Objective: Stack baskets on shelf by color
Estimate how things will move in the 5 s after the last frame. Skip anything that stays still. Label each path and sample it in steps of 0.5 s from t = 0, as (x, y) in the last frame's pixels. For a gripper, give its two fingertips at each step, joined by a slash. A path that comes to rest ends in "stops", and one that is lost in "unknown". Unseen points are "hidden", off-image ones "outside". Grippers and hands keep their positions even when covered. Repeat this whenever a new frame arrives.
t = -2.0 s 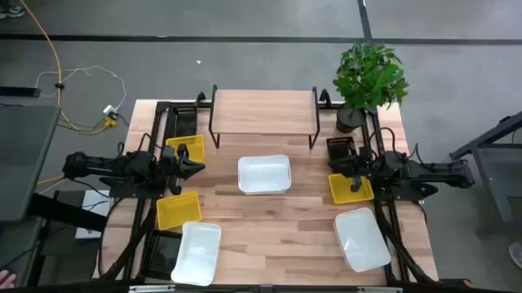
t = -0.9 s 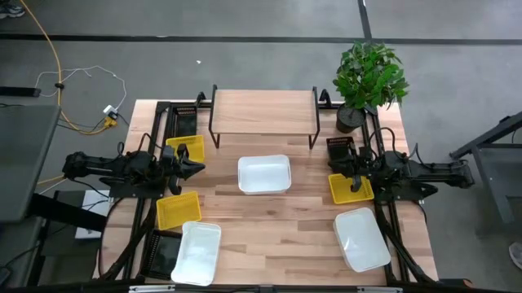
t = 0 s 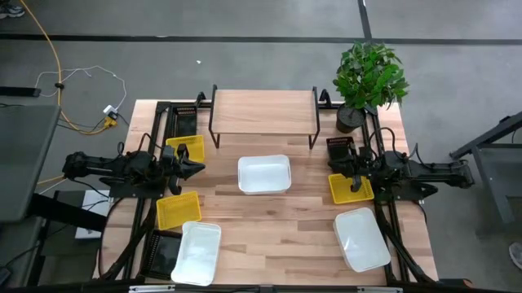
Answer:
robot's right gripper: (327, 163)/(327, 163) (327, 163)/(327, 163) (327, 163)/(327, 163) (327, 163)/(327, 163) (327, 163)/(327, 163) (327, 163)/(327, 163) (327, 163)/(327, 163) (336, 155)/(336, 155) (327, 150)/(331, 146) (325, 170)/(333, 165) (329, 187)/(336, 182)

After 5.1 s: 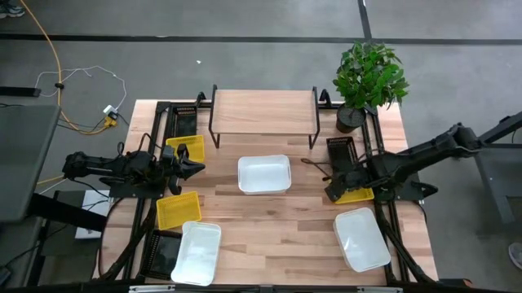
yellow basket: (185, 151) (185, 151) (185, 151) (185, 151) (185, 151) (185, 151) (185, 151) (185, 151) (188, 153) (203, 164) (218, 174)
robot's left gripper: (205, 167)/(205, 167) (205, 167)/(205, 167) (205, 167)/(205, 167) (205, 167)/(205, 167) (205, 165)/(205, 165) (205, 157)/(205, 159) (203, 162)/(206, 172) (195, 159)/(200, 168) (190, 155)/(196, 164) (193, 163)/(193, 163) (215, 184)/(215, 184)
robot's right gripper: (329, 189)/(337, 183) (326, 187)/(335, 181) (325, 179)/(332, 170) (327, 177)/(333, 167) (314, 175)/(315, 164) (315, 170)/(316, 159) (315, 170)/(316, 159) (315, 171)/(316, 160) (314, 172)/(315, 161) (314, 171)/(315, 161) (316, 179)/(314, 170)

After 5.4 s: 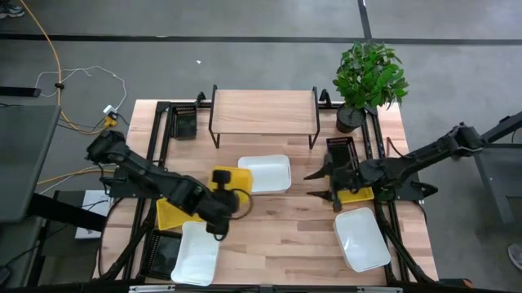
yellow basket: (230, 183) (252, 192) (256, 194) (259, 194) (284, 189) (313, 182) (335, 178) (345, 178) (354, 179) stops
robot's left gripper: (236, 200)/(236, 200) (251, 210)/(251, 210) (252, 213)/(252, 213) (256, 215)/(256, 215) (263, 211)/(258, 219) (244, 218)/(239, 230) (237, 223)/(235, 234) (237, 209)/(238, 219) (234, 214)/(233, 224) stops
robot's right gripper: (304, 194)/(302, 181) (284, 204)/(281, 191) (273, 214)/(268, 203) (273, 211)/(271, 207) (275, 206)/(275, 205) (313, 196)/(313, 196) (338, 196)/(338, 196) (335, 188)/(335, 188) (335, 189)/(335, 189) (340, 189)/(340, 189) (334, 192)/(334, 192)

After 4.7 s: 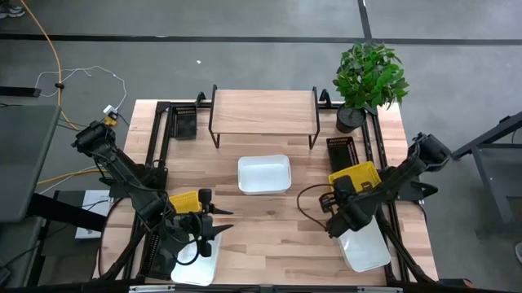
robot's left gripper: (234, 214)/(234, 224) (234, 214)/(234, 224) (234, 214)/(234, 224) (234, 214)/(234, 224) (234, 215)/(234, 225) (241, 199)/(242, 209) (234, 190)/(235, 199) (205, 185)/(206, 192) (184, 190)/(186, 197) stops
robot's right gripper: (339, 189)/(339, 189) (333, 193)/(333, 193) (333, 193)/(335, 192) (330, 189)/(339, 184) (304, 194)/(310, 185) (302, 183)/(306, 174) (304, 188)/(307, 178) (300, 193)/(301, 183) stops

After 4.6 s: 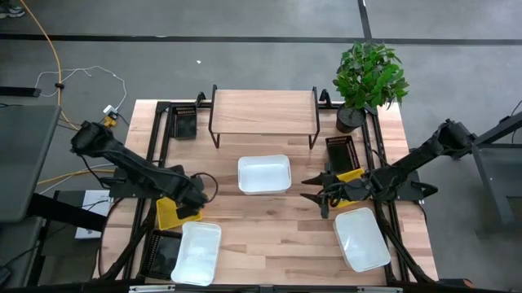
yellow basket: (179, 210) (190, 205) (212, 197) (245, 184) (263, 176) (267, 180) (270, 185) (270, 192) (277, 197) (308, 187) (332, 179)
robot's left gripper: (183, 190)/(185, 197) (186, 192)/(186, 193) (214, 180)/(214, 180) (247, 169)/(247, 169) (261, 164)/(261, 164) (264, 170)/(264, 170) (269, 176)/(271, 182) (269, 175)/(271, 188) (266, 198)/(266, 213) (241, 209)/(243, 224) (218, 188)/(225, 200)
robot's right gripper: (300, 194)/(301, 183) (300, 194)/(301, 183) (297, 192)/(298, 182) (277, 188)/(282, 177) (276, 181)/(285, 172) (280, 174)/(288, 168) (284, 170)/(285, 170) (282, 172)/(282, 172) (283, 180)/(283, 180) (306, 162)/(306, 162) (350, 165)/(350, 165)

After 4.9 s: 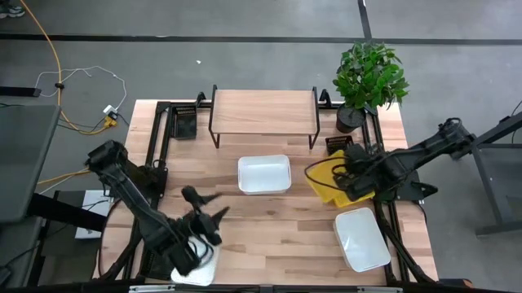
yellow basket: (351, 189) (351, 189) (351, 189) (350, 188) (349, 186) (349, 186) (349, 186) (349, 186) (347, 187) (341, 187) (339, 188)
yellow basket: (333, 179) (327, 179) (321, 179) (319, 192) (321, 212) (334, 208) (345, 198) (350, 183) (346, 182) (340, 185) (338, 187)
yellow basket: (351, 190) (351, 190) (351, 190) (350, 189) (349, 187) (349, 187) (349, 187) (349, 187) (347, 187) (341, 188) (339, 189)
robot's left gripper: (223, 193)/(229, 205) (219, 185)/(225, 196) (222, 183)/(228, 194) (222, 184)/(228, 195) (223, 185)/(228, 196) (224, 187)/(229, 198) (228, 187)/(233, 199) stops
robot's right gripper: (346, 161)/(346, 161) (350, 165)/(350, 165) (338, 163)/(338, 163) (322, 154)/(322, 154) (325, 188)/(325, 188) (347, 207)/(347, 207) (357, 181)/(357, 181) (364, 166)/(364, 166) (365, 169)/(365, 169) (356, 176)/(356, 176) (354, 179)/(354, 179)

